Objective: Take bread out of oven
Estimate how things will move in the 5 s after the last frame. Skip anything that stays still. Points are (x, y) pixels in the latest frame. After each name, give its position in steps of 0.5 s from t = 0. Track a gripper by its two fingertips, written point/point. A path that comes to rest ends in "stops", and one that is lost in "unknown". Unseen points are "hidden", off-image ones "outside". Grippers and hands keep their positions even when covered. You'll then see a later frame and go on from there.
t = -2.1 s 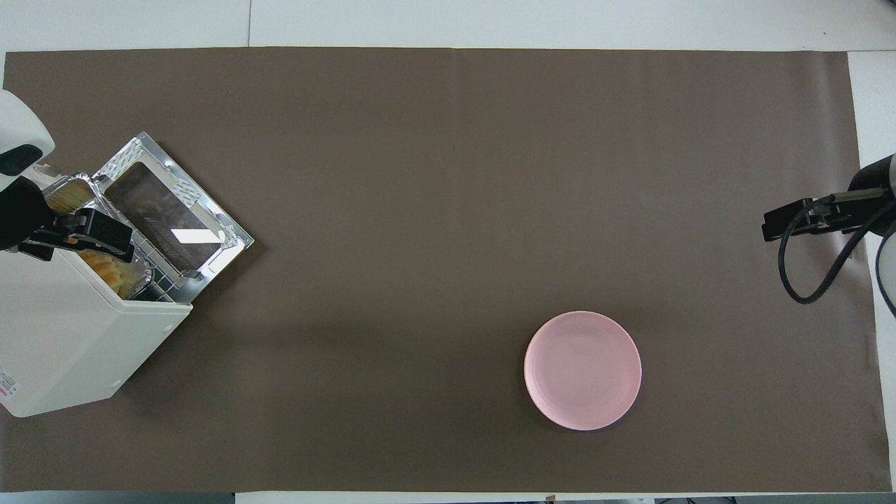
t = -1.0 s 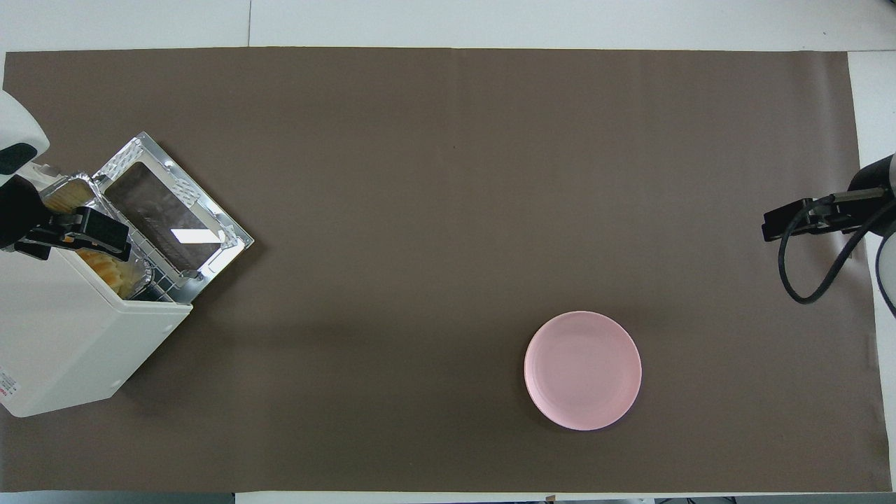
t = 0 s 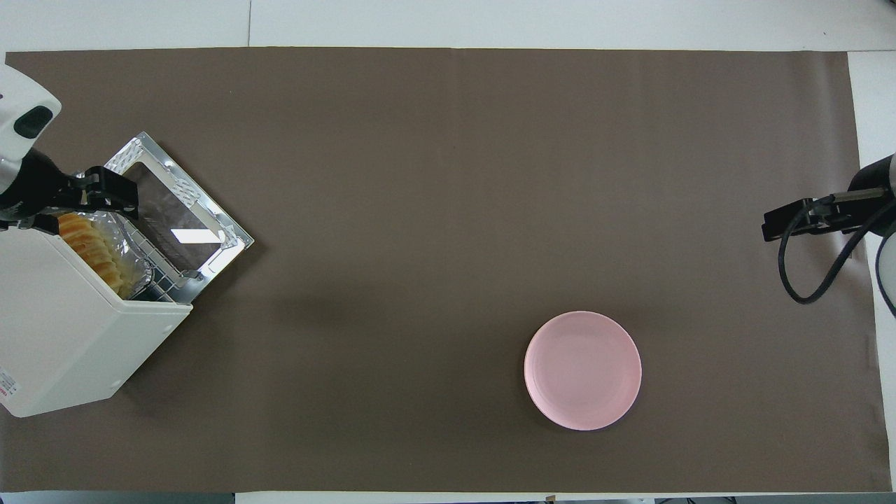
aluminium foil tray: (94, 238) (94, 238) (94, 238) (94, 238) (94, 238) (94, 238) (102, 237) (127, 222) (202, 191) (322, 190) (389, 214)
golden ridged bread roll: (88, 249) (88, 249) (88, 249) (88, 249) (88, 249) (88, 249) (95, 247) (121, 231) (146, 206) hidden (414, 230)
robot's left gripper: (156, 193)/(86, 214) (170, 156)/(110, 180) (166, 174)/(111, 201) (160, 182)/(105, 208) (157, 189)/(102, 216) (166, 200)/(112, 226) (167, 214)/(132, 230) (151, 201)/(150, 202) (288, 158)/(287, 158) (408, 197)/(407, 197) (451, 220)/(450, 220)

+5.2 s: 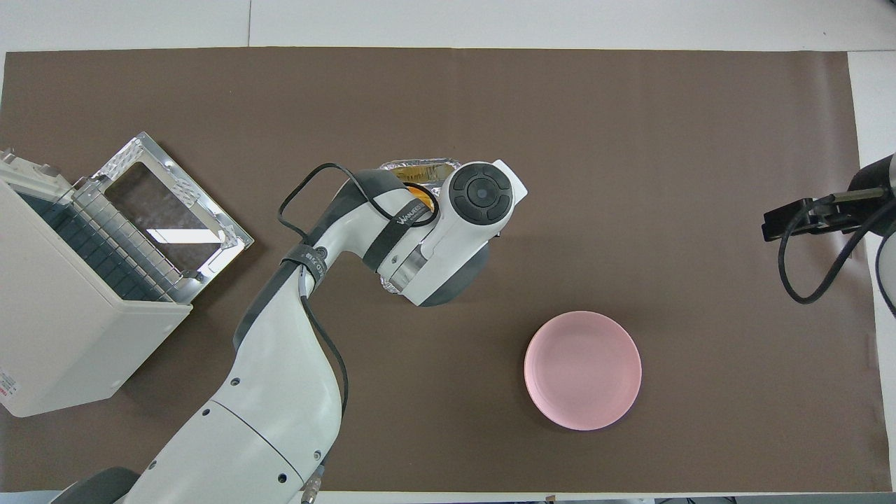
aluminium foil tray: (423, 225) (423, 225) (423, 225) (423, 225) (423, 225) (423, 225) (423, 225) (455, 201) (541, 172) (579, 196) (578, 220)
golden ridged bread roll: (414, 230) hidden (414, 230) (414, 230) (414, 230) (414, 230) (414, 230) (446, 207) (530, 178) (564, 202) (563, 224)
robot's left gripper: (457, 227)/(452, 226) (469, 187)/(419, 191) (329, 142)/(267, 155) (149, 196)/(74, 203) (104, 269)/(27, 272) stops
robot's right gripper: (842, 225)/(769, 232) (842, 230)/(769, 237) (725, 211)/(656, 227) (557, 199)/(497, 208) (489, 196)/(436, 190) (488, 224)/(440, 212) (479, 239)/(455, 234) (465, 216)/(464, 216) (603, 176)/(602, 176) (609, 211)/(609, 211) (610, 231)/(609, 231)

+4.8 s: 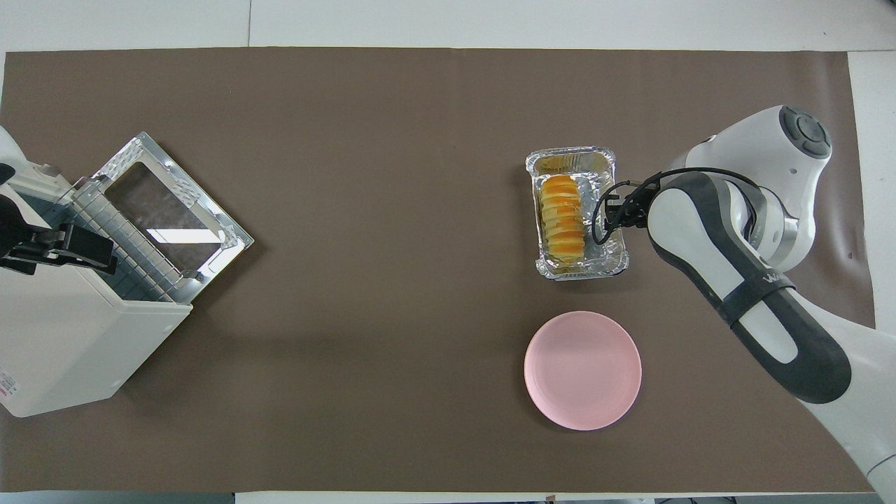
golden ridged bread roll: (561, 218) (563, 226) (563, 227) (563, 227) (562, 227) (562, 227) (574, 232) (615, 260) (604, 332) (587, 366) (576, 369)
robot's left gripper: (106, 264)/(29, 265) (104, 264)/(27, 265) (104, 264)/(27, 265) (104, 264)/(27, 265) (104, 264)/(27, 265) (55, 264)/outside (55, 264)/outside (56, 264)/outside (49, 247)/outside (79, 225)/outside (79, 222)/outside
robot's right gripper: (609, 225)/(608, 224) (616, 231)/(606, 229) (636, 205)/(587, 200) (601, 198)/(553, 192) (590, 202)/(546, 196) (577, 212)/(547, 208) (577, 210)/(568, 209) (614, 234)/(608, 233) (603, 323)/(597, 323) (586, 350)/(580, 349) (577, 356)/(569, 355)

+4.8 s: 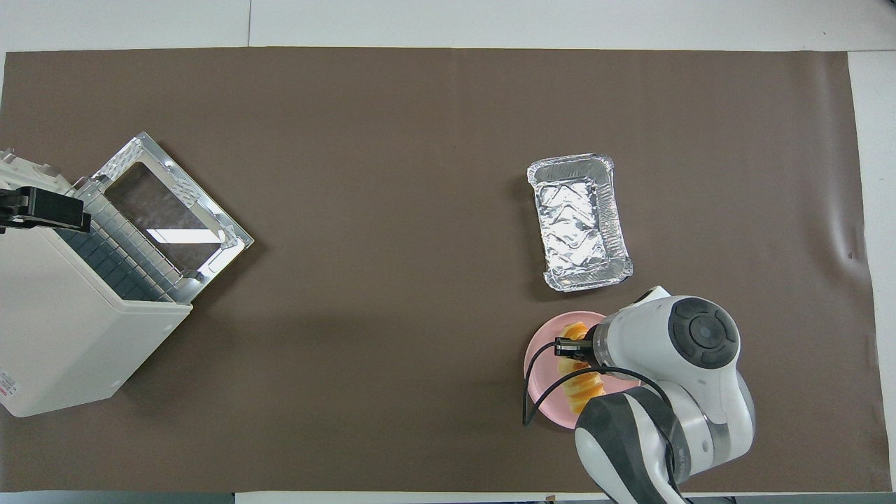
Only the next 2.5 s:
robot's right gripper: (579, 353)/(573, 353) (586, 352)/(559, 350) (627, 308)/(570, 300) (743, 240)/(674, 248) (800, 219)/(727, 233) (810, 232)/(738, 244)

